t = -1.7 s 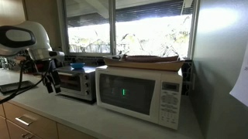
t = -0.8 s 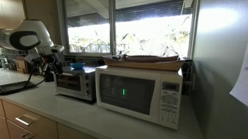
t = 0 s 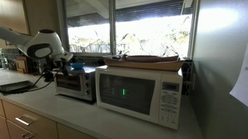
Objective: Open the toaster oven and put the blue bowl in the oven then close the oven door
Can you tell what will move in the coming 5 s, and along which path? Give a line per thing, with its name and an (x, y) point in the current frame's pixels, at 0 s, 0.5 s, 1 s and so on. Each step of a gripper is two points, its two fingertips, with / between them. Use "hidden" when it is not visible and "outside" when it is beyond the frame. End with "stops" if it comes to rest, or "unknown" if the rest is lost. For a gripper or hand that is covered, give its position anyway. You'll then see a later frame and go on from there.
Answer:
gripper: (68, 79)/(65, 72) (68, 80)/(65, 73) (67, 81)/(64, 74) (62, 87)/(60, 80) (62, 87)/(59, 81) (60, 89)/(58, 81) (57, 90)/(59, 80) (58, 90)/(64, 80) (62, 87)/(68, 77) (57, 90)/(63, 80) (59, 93)/(62, 81)

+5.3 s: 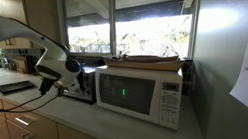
toaster oven door: (65, 86) (61, 89) (59, 93) (59, 96) stops
gripper: (58, 94)/(62, 82) (52, 101)/(55, 88) (47, 113)/(51, 100) (54, 116)/(56, 102) (56, 105)/(55, 94) (55, 85)/(52, 78) (64, 72)/(62, 67) (76, 69)/(74, 64) (81, 68)/(79, 63) (83, 68)/(82, 66) (81, 66)/(81, 66)

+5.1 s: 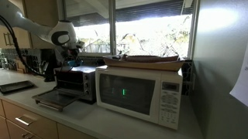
blue bowl: (75, 63) (67, 70) (59, 76) (52, 82) (57, 81) (63, 81) (68, 80) (70, 79) (72, 79) (74, 79) (74, 80)
gripper: (79, 66)/(79, 66) (65, 70)/(65, 70) (55, 81)/(54, 80) (57, 85)/(57, 85) (63, 82)/(63, 82) (64, 82)/(64, 82) (65, 85)/(65, 84) (67, 83)/(67, 82) (69, 83)/(69, 82) (71, 82)/(71, 82) (71, 83)/(73, 79)

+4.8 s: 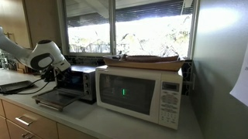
gripper: (71, 83)/(72, 80) (70, 86)/(72, 79) (71, 85)/(72, 77) (73, 85)/(71, 77) (75, 81)/(70, 75) (75, 85)/(68, 79) (74, 90)/(66, 83) (72, 99)/(63, 90) (66, 110)/(58, 100) (66, 114)/(59, 102) (65, 106)/(60, 95)

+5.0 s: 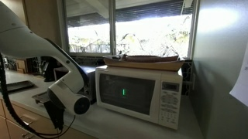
toaster oven door: (59, 98) (59, 95) (60, 92) (62, 89) (63, 87) stops
gripper: (65, 106)/(60, 95) (62, 102)/(57, 90) (61, 94)/(56, 83) (61, 86)/(55, 75) (61, 79)/(54, 68) (61, 74)/(53, 64) (63, 74)/(55, 64) (70, 75)/(63, 64) (70, 81)/(65, 69) (65, 85)/(61, 73) (65, 86)/(61, 73)

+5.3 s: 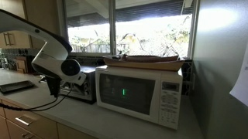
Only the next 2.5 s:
toaster oven door: (64, 86) (66, 85) (69, 83) stops
gripper: (68, 84)/(65, 72) (72, 82)/(69, 70) (74, 82)/(70, 71) (72, 81)/(66, 71) (60, 77)/(53, 67) (49, 74)/(40, 64)

